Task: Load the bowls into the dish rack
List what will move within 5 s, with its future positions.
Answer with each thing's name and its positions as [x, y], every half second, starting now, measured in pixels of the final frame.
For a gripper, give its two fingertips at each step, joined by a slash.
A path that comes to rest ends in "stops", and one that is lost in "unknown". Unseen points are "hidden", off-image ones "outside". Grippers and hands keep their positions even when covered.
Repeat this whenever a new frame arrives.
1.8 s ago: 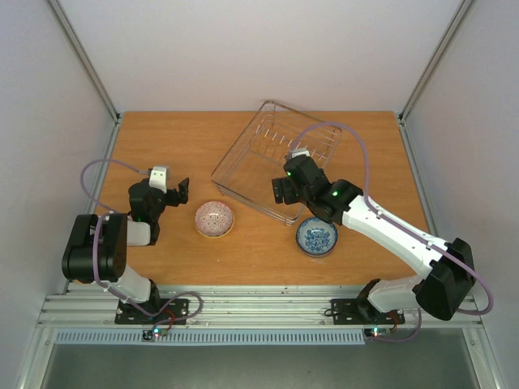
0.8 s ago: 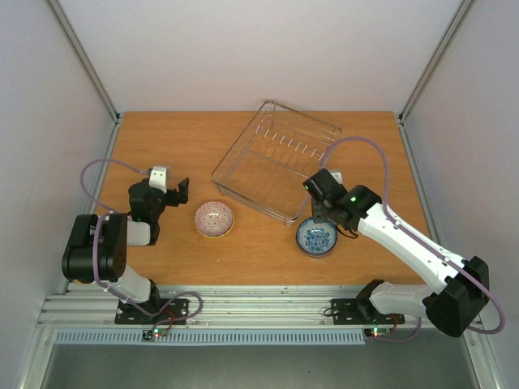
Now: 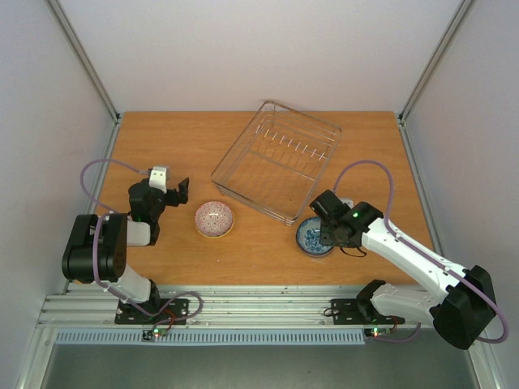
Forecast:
blue floral bowl: [316, 237] [315, 236] [319, 229] [309, 195] [297, 168] [289, 164] [288, 164] [288, 161] [282, 162] [275, 163] [265, 161]
robot's left gripper: [162, 174]/[188, 179] [162, 174]/[188, 179] [162, 174]/[188, 179] [162, 174]/[188, 179] [162, 174]/[188, 179] [162, 174]/[188, 179] [162, 174]/[188, 179] [162, 174]/[188, 179] [165, 175]/[184, 178] [162, 163]/[180, 166] [176, 122]/[188, 125]
robot's right gripper: [327, 235]/[339, 231] [331, 231]/[332, 231] [337, 224]/[338, 224] [340, 199]/[341, 198] [320, 162]/[321, 161] [306, 156]/[307, 156] [304, 152]/[305, 152] [305, 150]/[306, 149] [302, 150]/[303, 149] [292, 157]/[293, 157] [284, 153]/[285, 152]

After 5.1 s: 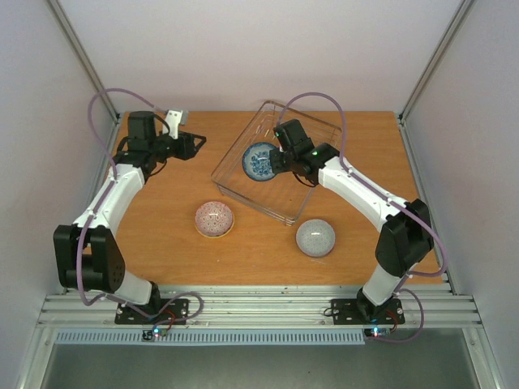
blue floral bowl: [261, 161] [251, 164] [247, 167] [239, 169] [236, 176] [231, 175] [231, 175] [230, 174] [238, 173] hidden hidden
robot's left gripper: [194, 134]/[205, 138] [217, 149]/[224, 154] [228, 159]/[236, 164] [228, 163]/[228, 163] [230, 169]/[230, 169] [227, 170]/[228, 170] [228, 170]/[229, 170] [228, 168]/[228, 169] [221, 163]/[228, 168] [208, 156]/[221, 161] [209, 156]/[222, 162]
robot's right gripper: [278, 154]/[279, 153] [267, 156]/[268, 156] [262, 158]/[262, 158] [254, 159]/[255, 158] [250, 168]/[273, 147] [235, 182]/[254, 160] [230, 183]/[246, 164] [232, 180]/[243, 168] [241, 171]/[257, 159] [273, 148]/[291, 137] [294, 146]/[311, 135]

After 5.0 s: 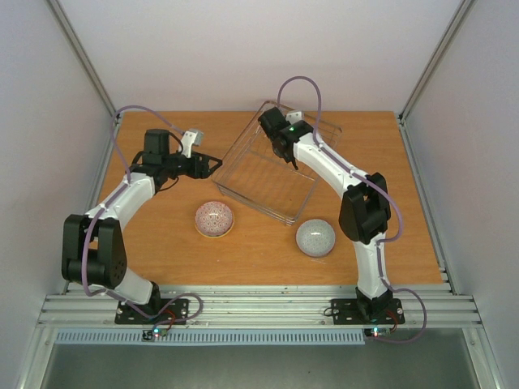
blue floral bowl: hidden [307, 143] [311, 138] hidden hidden hidden hidden [315, 151] stops
wire dish rack: [277, 162] [277, 162] [279, 163] [279, 163] [279, 163] [280, 163] [288, 163] [296, 164] stops
robot's left gripper: [209, 156]/[222, 162] [210, 158]/[223, 163] [211, 161]/[223, 166] [211, 162]/[224, 166] [212, 164]/[224, 168] [215, 169]/[227, 172] [232, 178]/[242, 183] [243, 186]/[251, 193] [220, 161]/[235, 170] stops
robot's right gripper: [294, 146]/[310, 135] [293, 148]/[309, 137] [298, 146]/[316, 135] [294, 150]/[310, 139] [289, 153]/[306, 142] [287, 154]/[311, 139] [297, 159]/[326, 145] [313, 178]/[342, 167] [322, 219]/[340, 212] [333, 237]/[346, 234] [336, 241]/[341, 240]

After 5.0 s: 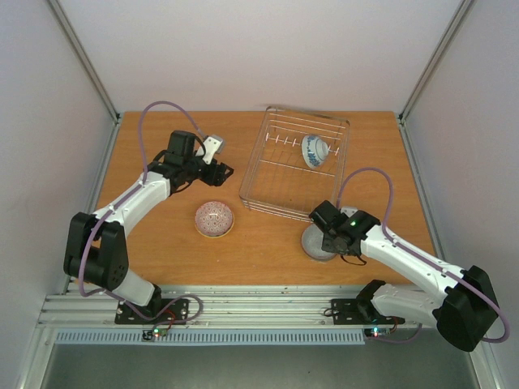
grey patterned bowl: [320, 241] [322, 240] [313, 220] [284, 197] [277, 191] [273, 191] [262, 199] [258, 198] [256, 197] [256, 196] hidden
robot's left gripper: [218, 161]/[233, 170] [220, 161]/[234, 171] [239, 169]/[250, 181] [260, 182]/[269, 196] [262, 184]/[271, 199] [263, 187]/[268, 194] [260, 189]/[261, 190] [257, 189]/[257, 190] [256, 191]/[256, 191] [255, 187]/[255, 187] [239, 167]/[249, 178]
robot's right gripper: [336, 240]/[339, 240] [340, 234]/[341, 234] [329, 213]/[330, 213] [300, 187]/[300, 187] [295, 182]/[295, 182] [290, 182]/[291, 181] [281, 185]/[301, 171] [260, 195]/[284, 175] [252, 201]/[272, 182] [255, 197]/[268, 186] [263, 177]/[281, 166]

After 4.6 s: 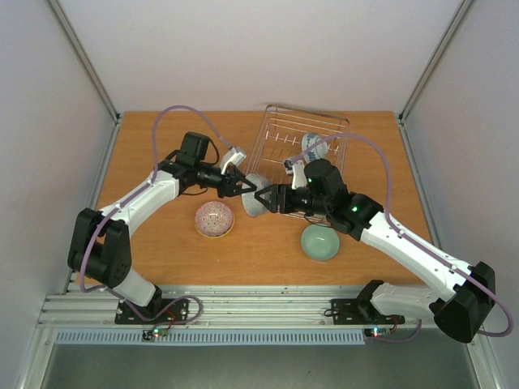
grey patterned bowl: [257, 195] hidden hidden [278, 134] [281, 134] [283, 134] [281, 137] stops
robot's left gripper: [255, 184]/[256, 187] [233, 163]/[246, 174] [230, 164]/[243, 174] [230, 164]/[243, 174] [231, 164]/[243, 175] [231, 165]/[243, 175] [231, 165]/[244, 176] [232, 166]/[244, 177] [233, 168]/[245, 178] stops
robot's right gripper: [256, 196]/[269, 185] [265, 161]/[283, 149] [268, 145]/[284, 133] [269, 142]/[282, 129] [272, 138]/[284, 125] [273, 139]/[285, 127] [271, 142]/[284, 129] [271, 145]/[291, 127] [294, 169]/[318, 155] [329, 215]/[351, 210] [333, 246]/[349, 244]

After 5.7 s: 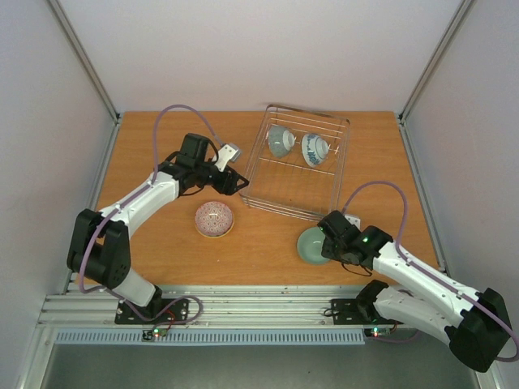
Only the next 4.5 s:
pale green bowl: [316, 246] [308, 234] [286, 217] [272, 206] [267, 203] [258, 201] [254, 202] [257, 199] [255, 197] [251, 198]
robot's left gripper: [238, 172]/[249, 182] [257, 184]/[267, 197] [259, 188]/[268, 201] [260, 188]/[267, 201] [262, 191]/[262, 192] [256, 191]/[256, 192] [254, 192]/[254, 193] [253, 189]/[253, 189] [253, 183]/[254, 185] [252, 189]/[252, 189]
robot's right gripper: [331, 245]/[333, 245] [323, 227]/[324, 227] [301, 208]/[302, 208] [288, 196]/[289, 195] [282, 196]/[287, 193] [260, 204]/[284, 185] [252, 211]/[273, 192] [255, 209]/[267, 200] [271, 207]/[273, 205] [254, 215]/[269, 198]

